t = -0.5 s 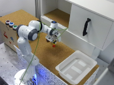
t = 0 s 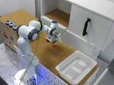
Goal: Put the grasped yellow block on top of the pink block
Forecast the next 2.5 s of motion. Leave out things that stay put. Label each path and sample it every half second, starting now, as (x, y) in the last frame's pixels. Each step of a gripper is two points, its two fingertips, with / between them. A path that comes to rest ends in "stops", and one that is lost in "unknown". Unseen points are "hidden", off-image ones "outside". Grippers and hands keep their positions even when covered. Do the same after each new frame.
gripper: (56, 41)/(54, 40) (56, 41)/(54, 40) (57, 42)/(53, 39) (57, 42)/(53, 39) (55, 38)/(51, 35) (50, 35)/(46, 33)

